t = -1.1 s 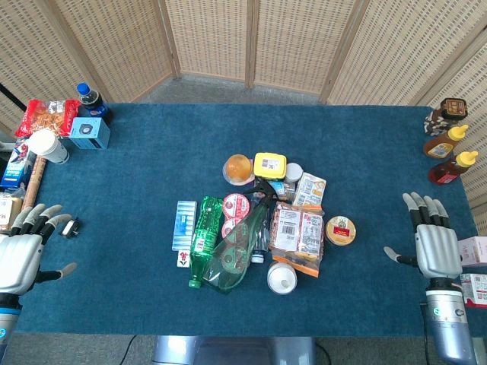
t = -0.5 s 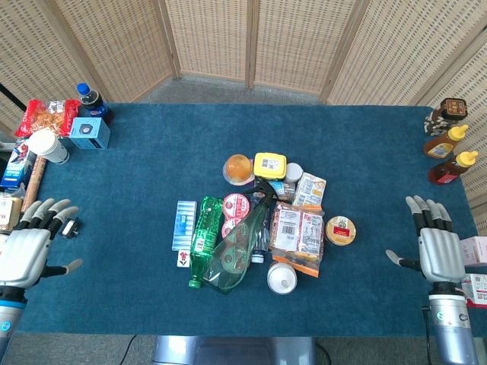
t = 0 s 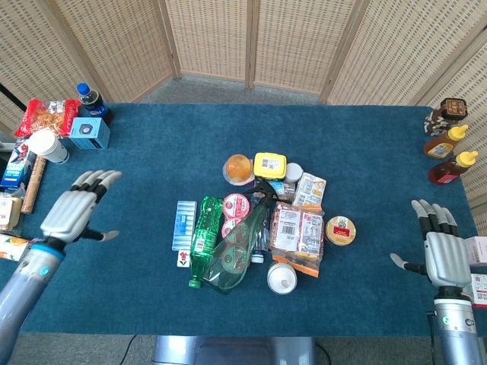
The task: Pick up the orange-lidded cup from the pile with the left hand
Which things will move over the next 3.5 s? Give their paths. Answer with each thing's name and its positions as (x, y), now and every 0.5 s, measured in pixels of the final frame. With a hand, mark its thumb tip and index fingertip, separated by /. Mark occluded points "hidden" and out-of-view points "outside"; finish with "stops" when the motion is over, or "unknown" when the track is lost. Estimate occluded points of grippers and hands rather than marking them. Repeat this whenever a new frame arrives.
orange jelly cup: (239, 170) (239, 170) (239, 170) (239, 170) (238, 170) (233, 168) (219, 158) (205, 150)
left robot hand: (118, 233)/(121, 173) (164, 211)/(175, 157) (197, 195)/(208, 144) (222, 191)/(232, 143) (237, 187)/(245, 151) (237, 179)/(242, 154) (222, 170)/(225, 142) (209, 163)/(212, 132)
right robot hand: (391, 254)/(413, 202) (403, 254)/(428, 200) (414, 255)/(443, 202) (423, 258)/(455, 205) (433, 262)/(470, 210) (440, 265)/(481, 214) (433, 264)/(473, 213) (424, 263)/(460, 211)

